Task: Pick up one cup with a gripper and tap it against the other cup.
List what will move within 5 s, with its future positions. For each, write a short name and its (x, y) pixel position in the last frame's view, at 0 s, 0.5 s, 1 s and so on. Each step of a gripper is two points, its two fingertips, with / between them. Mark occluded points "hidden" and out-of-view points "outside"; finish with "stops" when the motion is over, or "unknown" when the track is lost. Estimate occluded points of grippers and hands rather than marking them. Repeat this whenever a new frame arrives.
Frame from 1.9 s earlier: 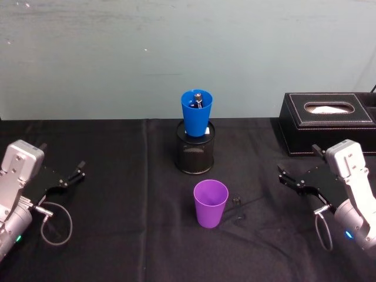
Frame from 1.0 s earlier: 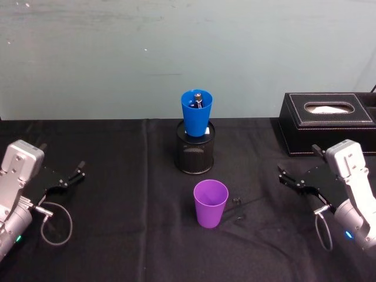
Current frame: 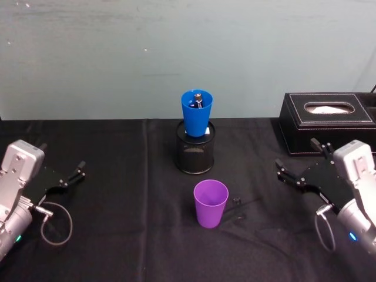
purple plastic cup: (210, 203) (210, 203) (210, 203) (210, 203) (210, 203) (210, 203) (209, 203) (208, 199) (207, 175) (202, 152) (201, 151)
robot's right gripper: (278, 162)/(312, 142) (243, 211)/(271, 186) (217, 224)/(241, 196) (205, 210)/(229, 185) (196, 211)/(219, 186) (192, 209)/(215, 184) (194, 207)/(213, 185) (195, 205)/(212, 186) (192, 175)/(210, 157) (186, 151)/(205, 133) (185, 151)/(204, 133)

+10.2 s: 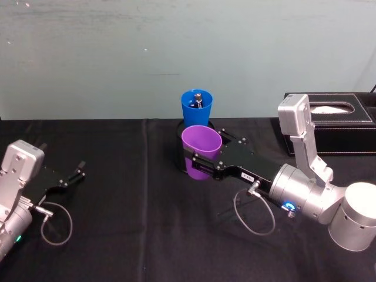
purple plastic cup: (201, 151) (201, 151) (201, 151) (201, 151) (200, 151) (199, 149) (199, 142) (199, 135) (200, 128) (201, 122) (204, 115)
robot's right gripper: (186, 151)/(204, 133) (186, 151)/(204, 133) (186, 151)/(204, 133) (186, 151)/(204, 133) (186, 151)/(204, 133) (180, 155)/(198, 138) (182, 147)/(200, 132) (183, 133)/(202, 119) (186, 125)/(205, 112) (187, 119)/(206, 106) (190, 111)/(209, 99)

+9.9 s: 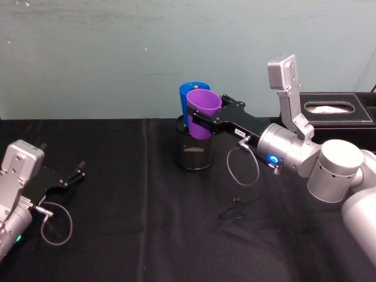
purple plastic cup: (203, 113) (203, 113) (203, 113) (203, 117) (204, 131) (207, 153) (210, 185) (208, 198) stops
robot's right gripper: (189, 109)/(208, 97) (189, 109)/(208, 97) (189, 109)/(208, 97) (189, 114)/(207, 102) (189, 122)/(208, 108) (191, 152)/(210, 135) (196, 187)/(215, 171) (194, 198)/(214, 182) (192, 200)/(215, 181) (192, 189)/(219, 167) (225, 151)/(259, 137)

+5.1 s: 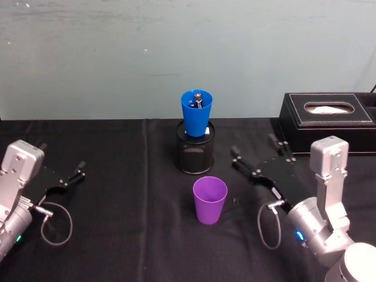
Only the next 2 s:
robot's right gripper: (236, 150)/(271, 139) (252, 154)/(289, 146) stops

